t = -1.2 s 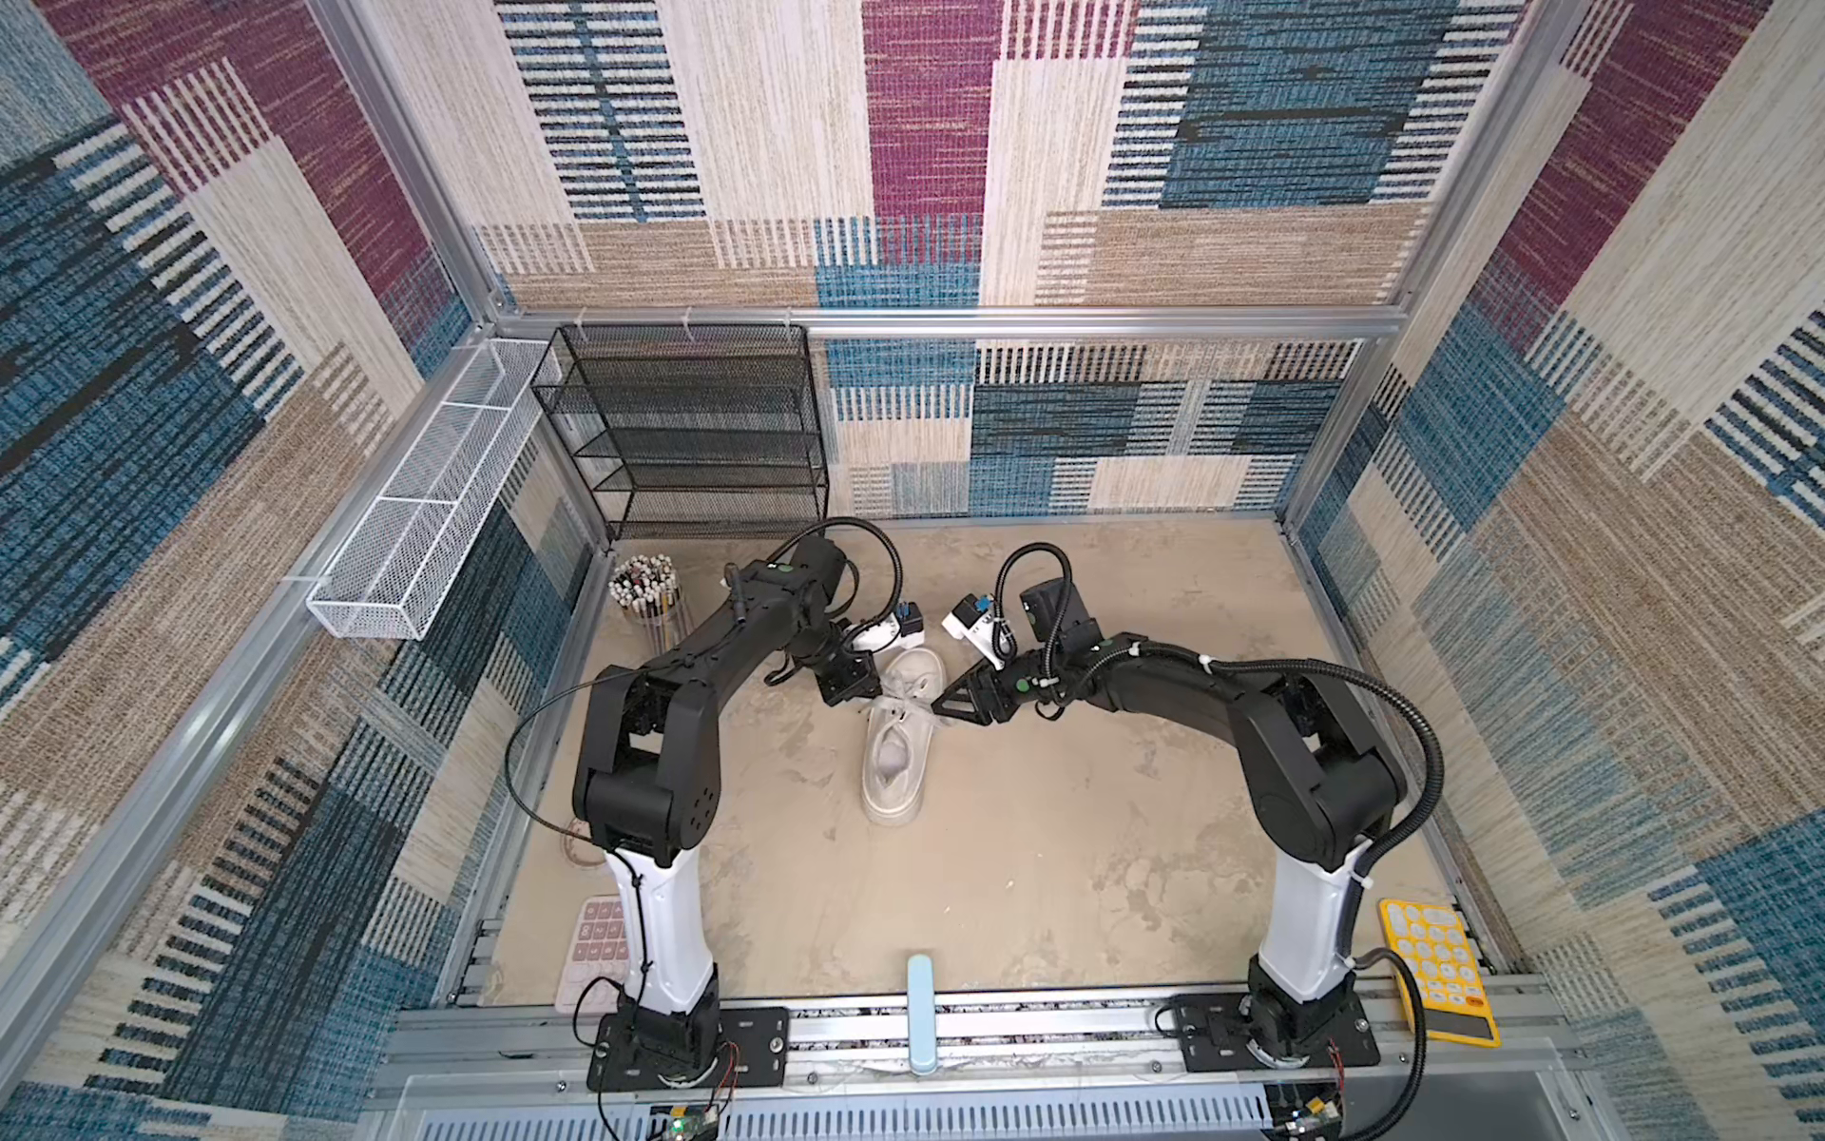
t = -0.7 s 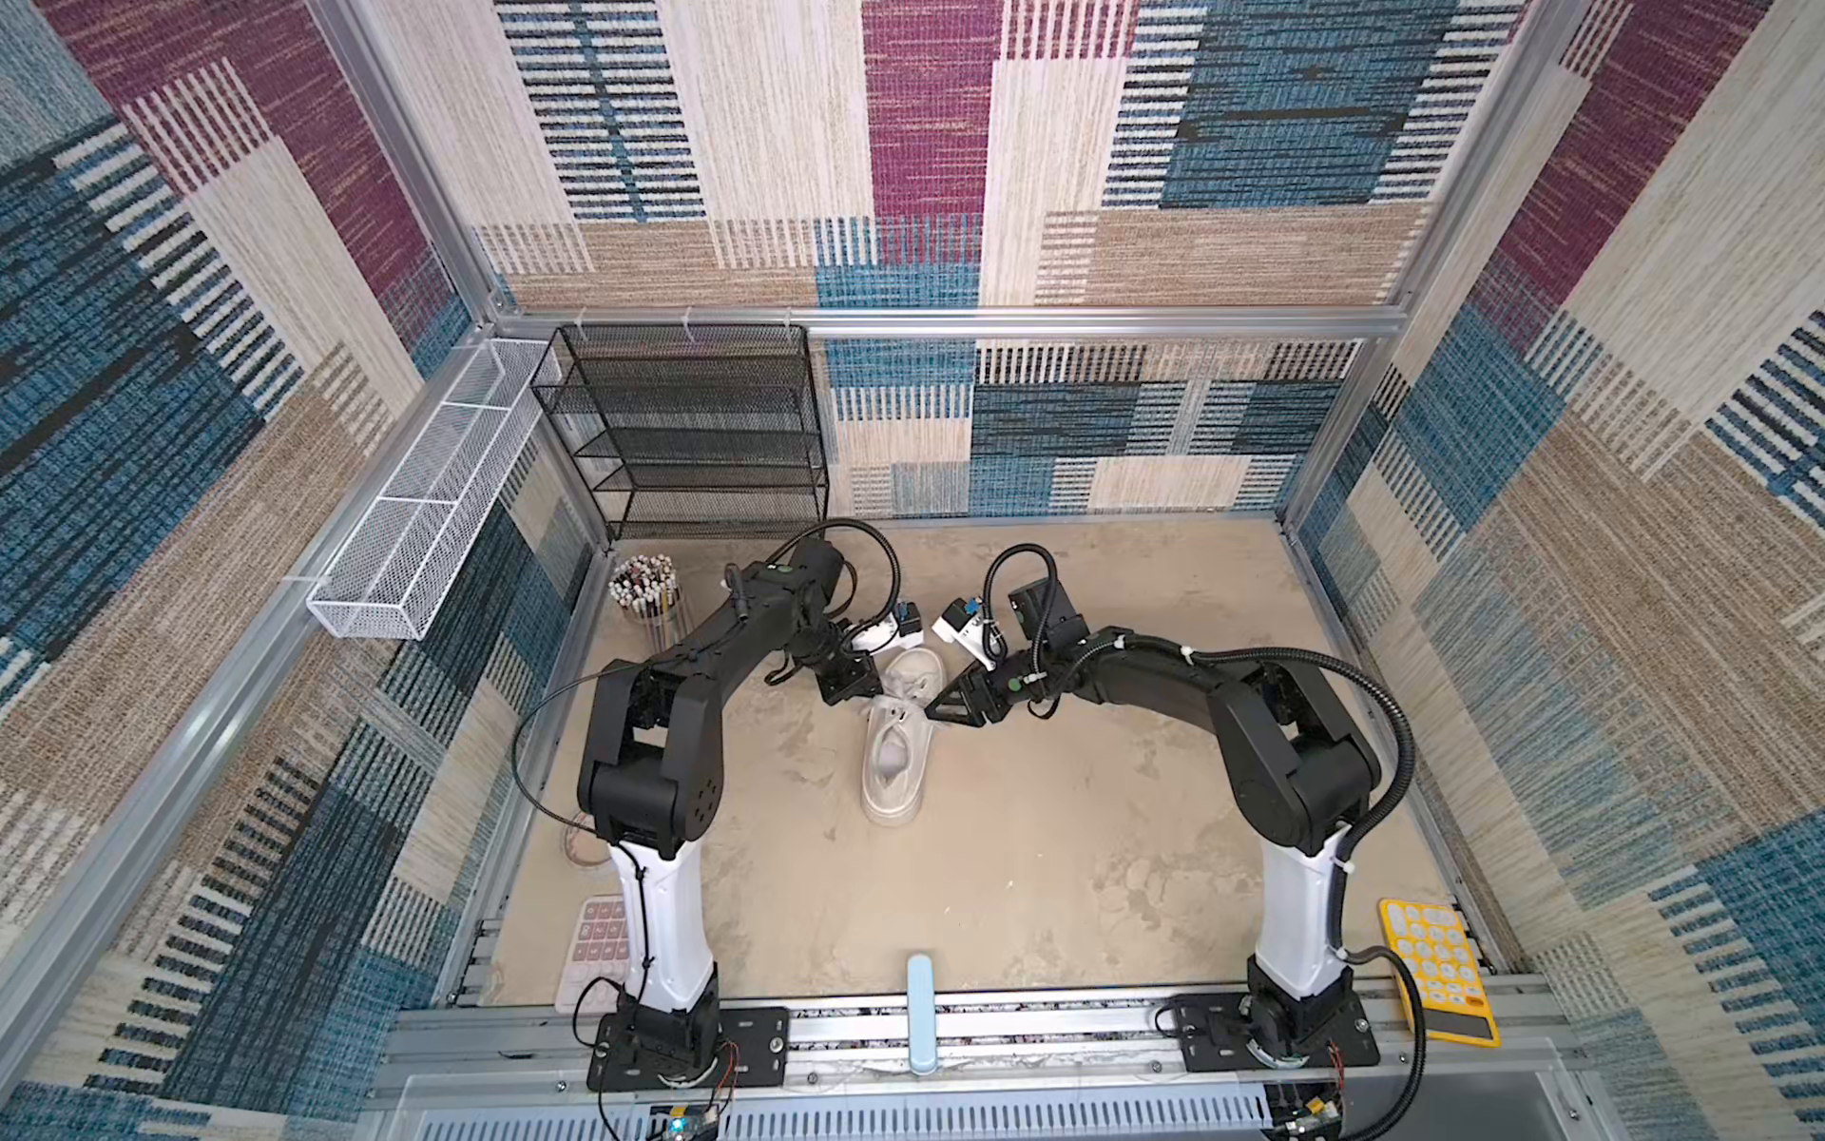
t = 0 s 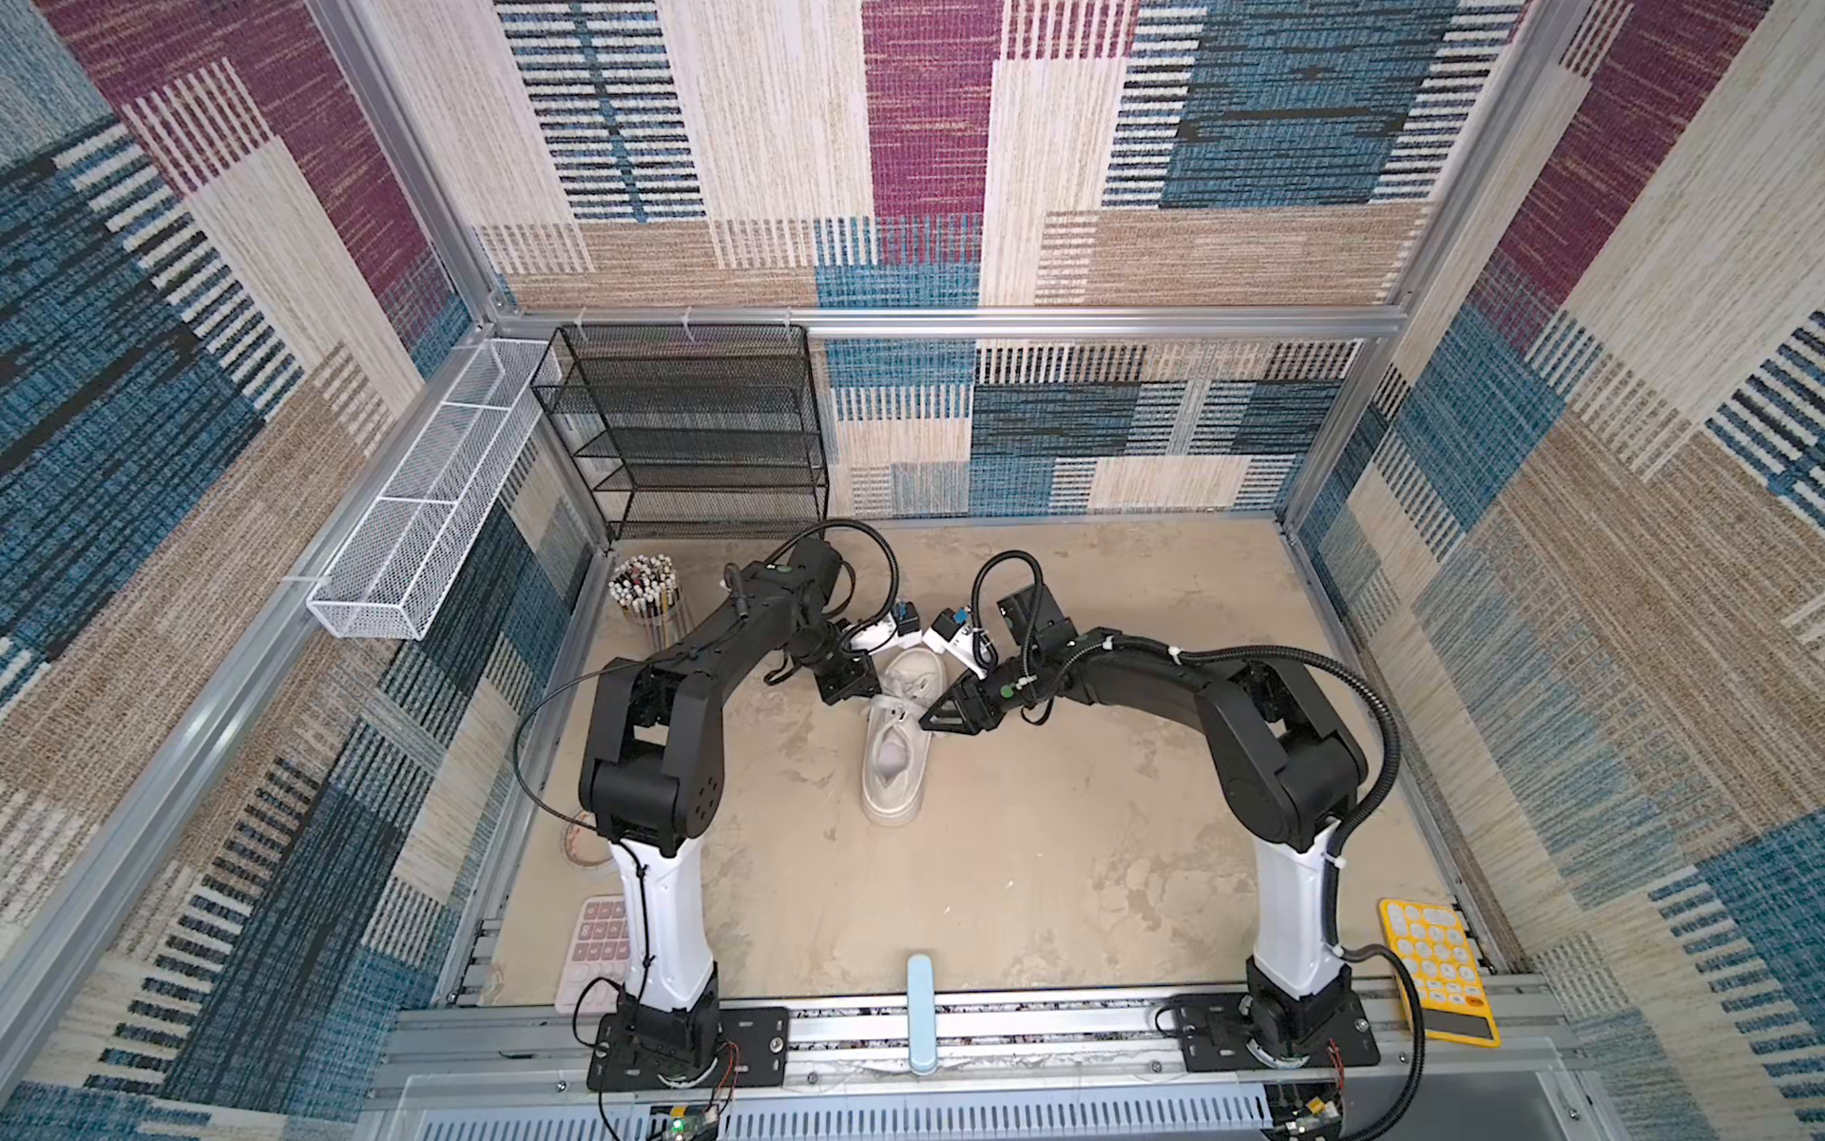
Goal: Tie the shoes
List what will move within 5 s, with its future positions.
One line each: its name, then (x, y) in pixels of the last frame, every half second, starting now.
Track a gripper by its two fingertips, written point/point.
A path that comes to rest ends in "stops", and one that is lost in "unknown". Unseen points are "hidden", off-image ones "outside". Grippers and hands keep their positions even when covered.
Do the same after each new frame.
robot's left gripper: (877, 693)/(877, 694) (875, 693)/(875, 694) (875, 692)/(876, 693) (863, 691)/(863, 692) (852, 694)/(852, 695) (852, 697)/(852, 698) (838, 659)/(860, 703) (824, 676)/(868, 707) (856, 782)/(907, 783) (863, 748)/(917, 753) (733, 680)/(807, 689)
robot's right gripper: (921, 724)/(931, 713) (923, 721)/(924, 720) (925, 725)/(925, 724) (933, 720)/(933, 719) (939, 723)/(939, 723) (944, 723)/(944, 723) (943, 727)/(963, 709) (958, 716)/(983, 694) (969, 715)/(1002, 684) (992, 709)/(1034, 675) (1120, 663)/(1190, 655)

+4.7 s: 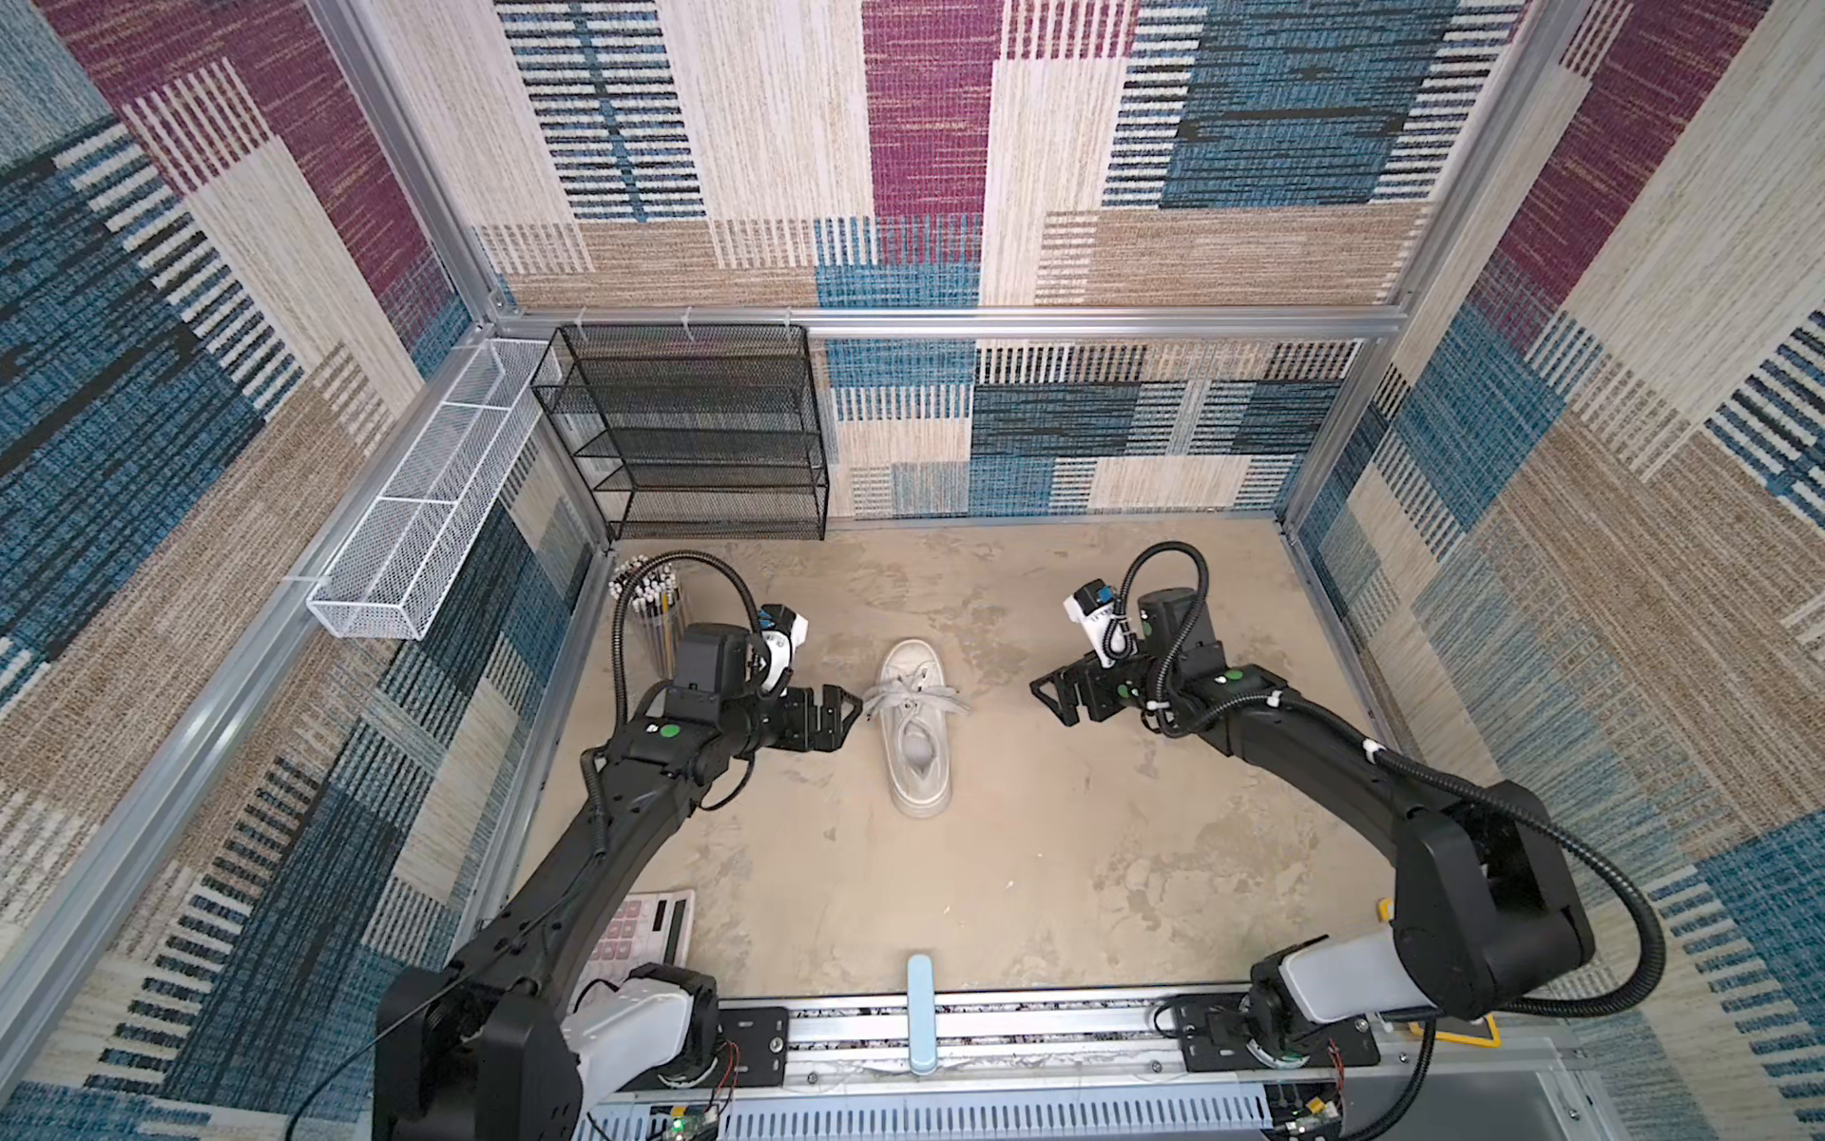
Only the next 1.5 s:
robot's left gripper: (797, 700)/(860, 706) (707, 679)/(783, 690) (688, 687)/(763, 689) (695, 687)/(766, 688)
robot's right gripper: (1033, 687)/(1085, 661) (1181, 670)/(1258, 676) (1188, 671)/(1262, 678) (1174, 663)/(1247, 663)

